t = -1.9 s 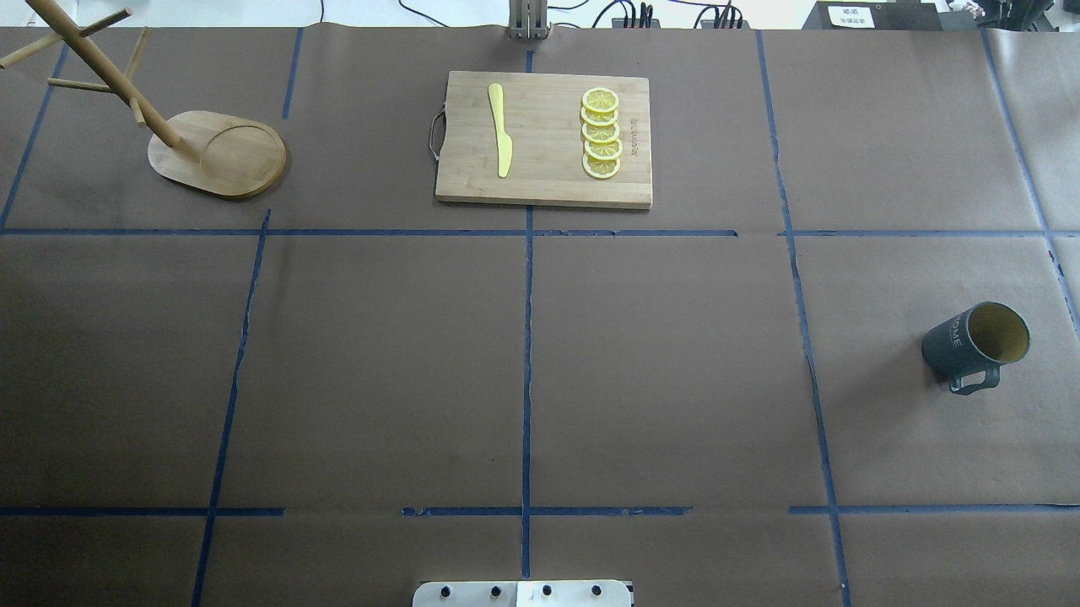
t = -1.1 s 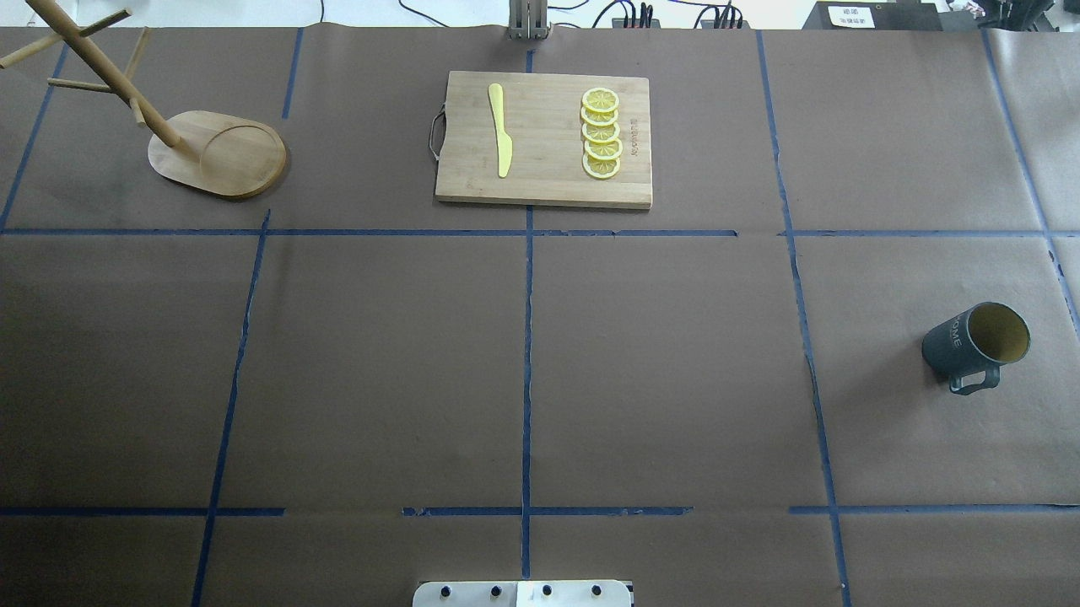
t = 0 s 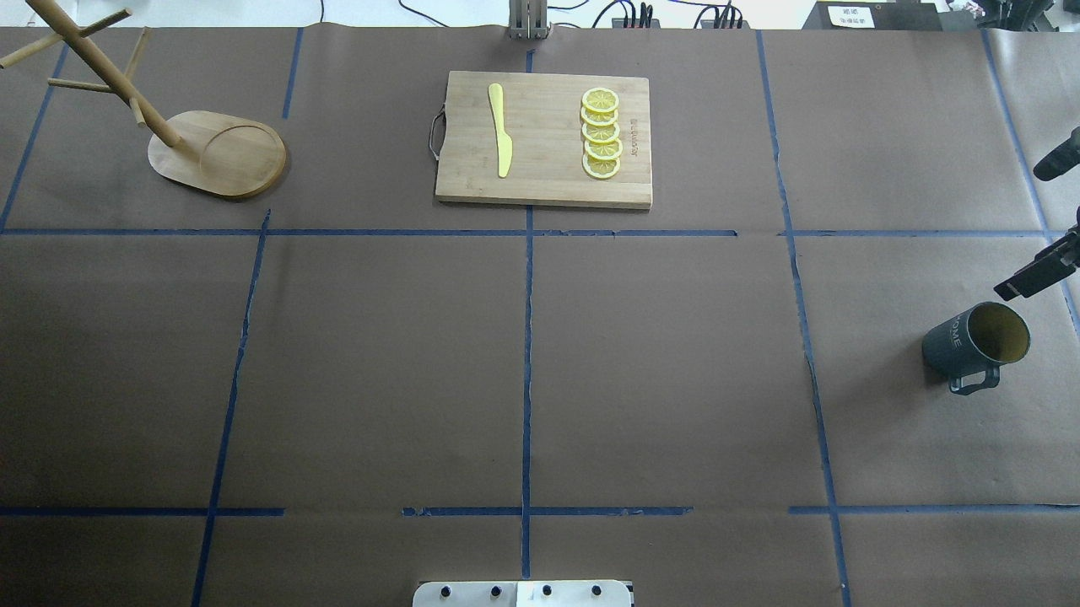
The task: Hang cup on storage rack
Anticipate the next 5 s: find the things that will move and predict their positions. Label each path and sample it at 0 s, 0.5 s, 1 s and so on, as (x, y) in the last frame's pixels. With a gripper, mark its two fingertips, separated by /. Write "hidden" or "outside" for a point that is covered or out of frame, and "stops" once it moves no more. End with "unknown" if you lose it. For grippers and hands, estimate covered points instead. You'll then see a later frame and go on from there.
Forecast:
dark teal cup: (975, 346) (975, 346) (975, 344) (974, 342) (973, 339) (961, 325) (866, 305) (686, 296) (585, 306) (550, 322) (523, 332)
robot's right gripper: (1000, 293)/(1043, 260) (984, 317)/(1028, 286) (977, 337)/(1019, 306) (973, 339)/(1008, 312) (987, 323)/(990, 320) (979, 314)/(982, 313) (886, 291)/(889, 291) (708, 301)/(711, 301) (596, 318)/(599, 318) (573, 342)/(576, 342) (555, 337)/(559, 337)

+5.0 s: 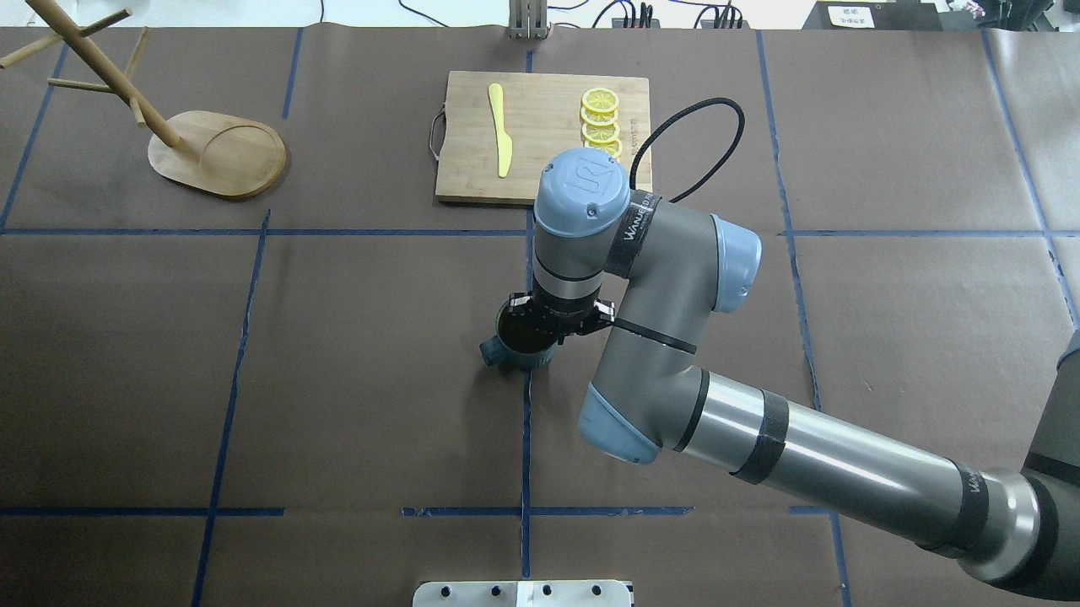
robot's left gripper: outside outside outside outside outside outside outside (10, 168)/(48, 210) (229, 213)/(253, 258) (342, 238)/(369, 292) (410, 302)/(440, 354)
robot's right gripper: (555, 337)/(559, 337) (539, 333)/(562, 335) (525, 287)/(593, 293) (661, 210)/(729, 209) (894, 187)/(957, 171) outside outside stops

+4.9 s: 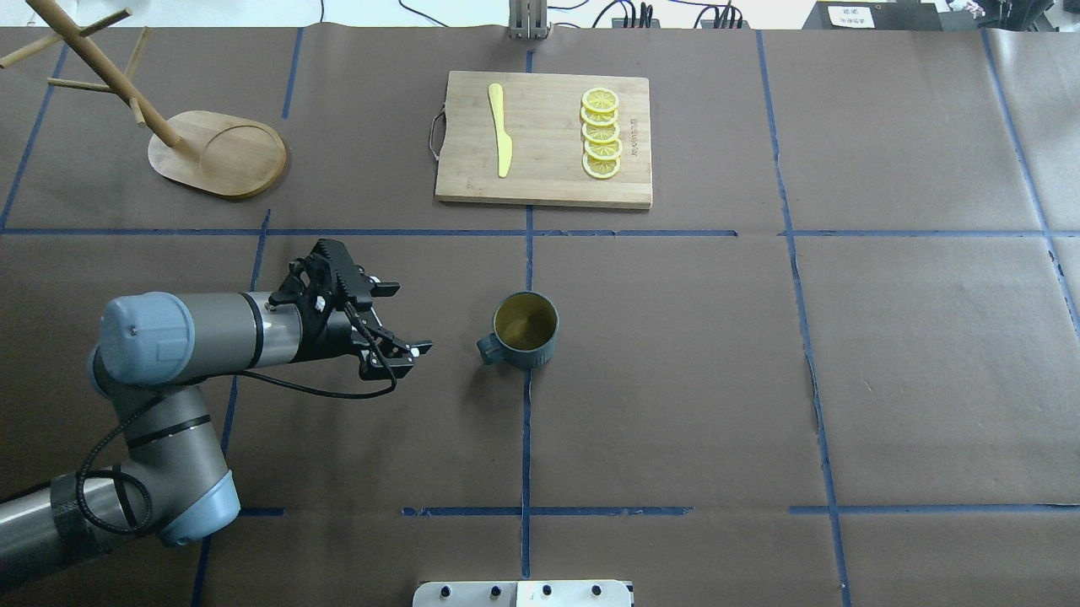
dark teal cup: (523, 330) (523, 330) (523, 330) (523, 330) (523, 330) (525, 328) (534, 302) (521, 246) (490, 172) (427, 90) hidden
robot's left gripper: (397, 290)/(426, 343) (444, 342)/(472, 395) (465, 338)/(497, 390) (480, 330)/(513, 381) (486, 331)/(518, 378) (498, 344)/(509, 360) (511, 330)/(519, 342) (508, 287)/(519, 294) (485, 217)/(495, 213) (424, 115)/(428, 101) (346, 16)/outside

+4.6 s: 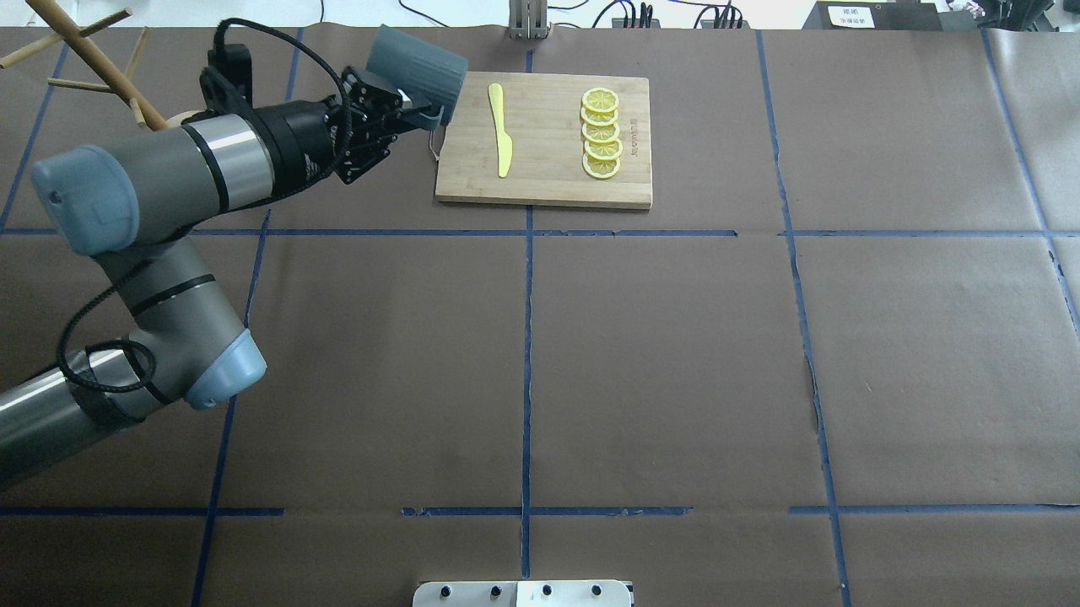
dark teal cup: (415, 74) hidden hidden hidden (174, 0) (168, 5) (155, 13) (140, 24) (137, 28) (134, 33) (133, 39)
robot's left gripper: (410, 96)/(412, 80) outside outside outside outside outside (149, 6)/outside (138, 22)/(125, 5) (134, 32)/(122, 16) (140, 53)/(110, 12) (144, 69)/outside

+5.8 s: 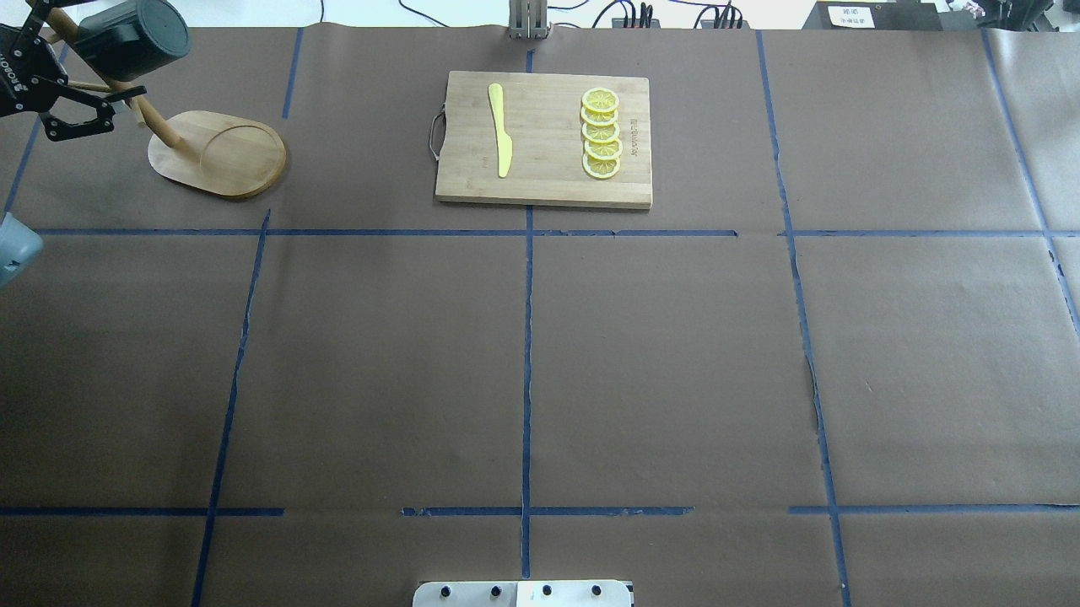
robot's left gripper: (150, 83)/(108, 0) (135, 107)/(132, 38) (113, 119)/(132, 84) (68, 143)/(102, 138) outside/(39, 140) outside outside outside outside outside outside

